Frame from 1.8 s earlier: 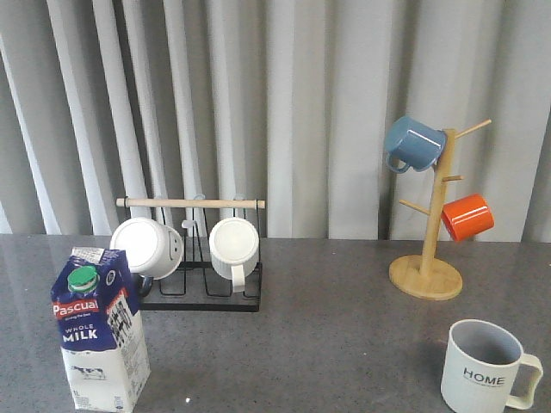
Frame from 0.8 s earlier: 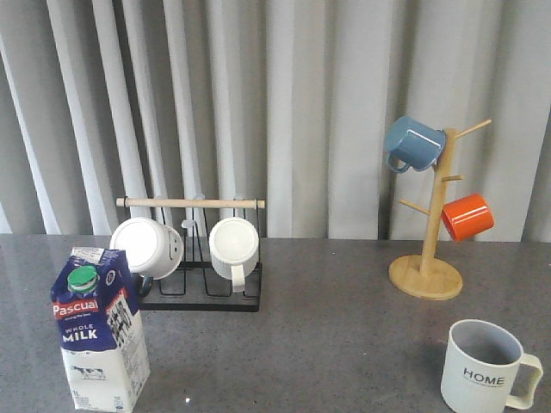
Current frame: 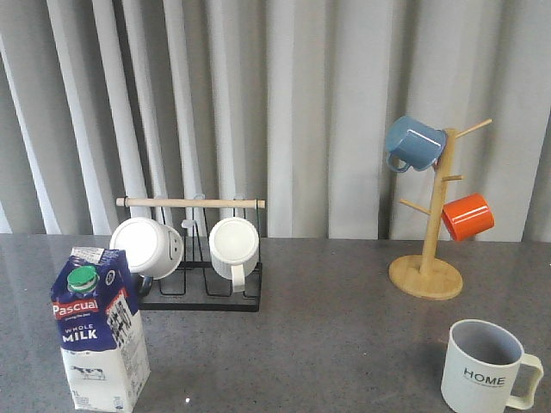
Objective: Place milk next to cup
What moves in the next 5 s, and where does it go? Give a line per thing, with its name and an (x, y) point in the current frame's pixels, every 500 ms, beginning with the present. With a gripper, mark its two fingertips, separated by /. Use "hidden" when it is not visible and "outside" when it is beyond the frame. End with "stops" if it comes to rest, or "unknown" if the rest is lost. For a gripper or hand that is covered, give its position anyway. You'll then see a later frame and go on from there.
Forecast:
white HOME mug: (488, 368) (488, 368) (488, 368) (488, 368) (488, 368) (488, 368) (488, 368) (495, 370) (453, 359) (360, 339) (345, 358)
robot's right gripper: outside outside outside outside outside outside outside outside (529, 359)/(531, 359) (412, 336)/(414, 336) (393, 360)/(400, 359)

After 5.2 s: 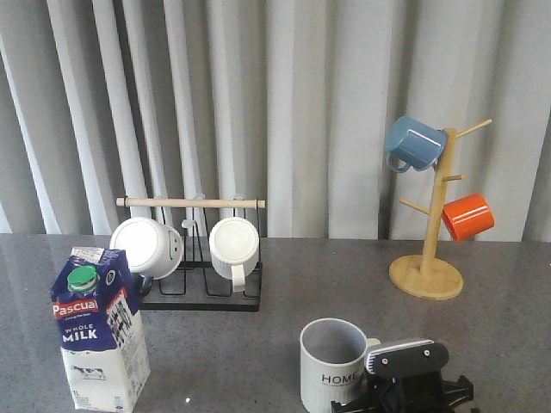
blue and white milk carton: (102, 330) (102, 330) (102, 330) (102, 330) (102, 330) (102, 330) (102, 330) (102, 330) (102, 330) (103, 327) (148, 309)
robot's left gripper: outside outside outside outside outside outside outside/(9, 276) (6, 260)/(70, 257) (56, 284)/(113, 282) (86, 294)/(114, 293) (89, 292)/(114, 292)
robot's right gripper: (394, 367)/(410, 365) (411, 369)/(435, 365) (499, 335)/(528, 327) outside outside stops

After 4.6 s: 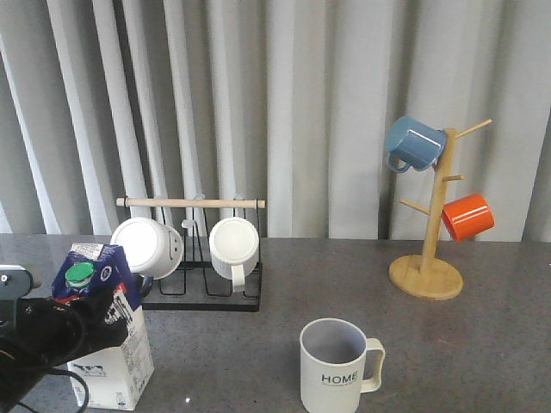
blue and white milk carton: (103, 326) (158, 306) (213, 285) (245, 308) (255, 323) (254, 328) stops
robot's left gripper: (87, 292)/(112, 291) (92, 291)/(117, 290) (177, 243)/(207, 242) (240, 281)/(267, 281) (235, 292)/(262, 288) (247, 295)/(274, 294) (247, 297)/(274, 296) (247, 297)/(275, 296) (241, 305)/(301, 305) (221, 183)/(243, 181) (209, 45)/(209, 45)

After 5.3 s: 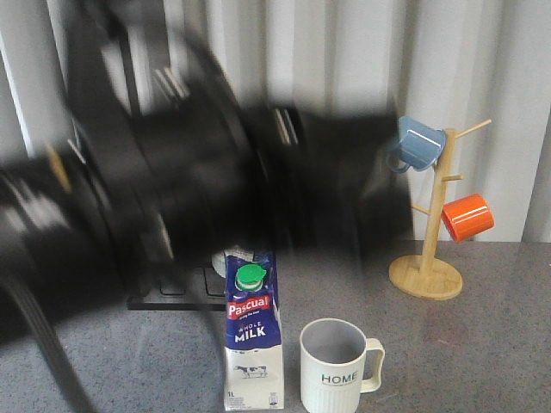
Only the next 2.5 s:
robot's left gripper: (401, 133)/(402, 133) (110, 354)/(110, 354) outside outside stops

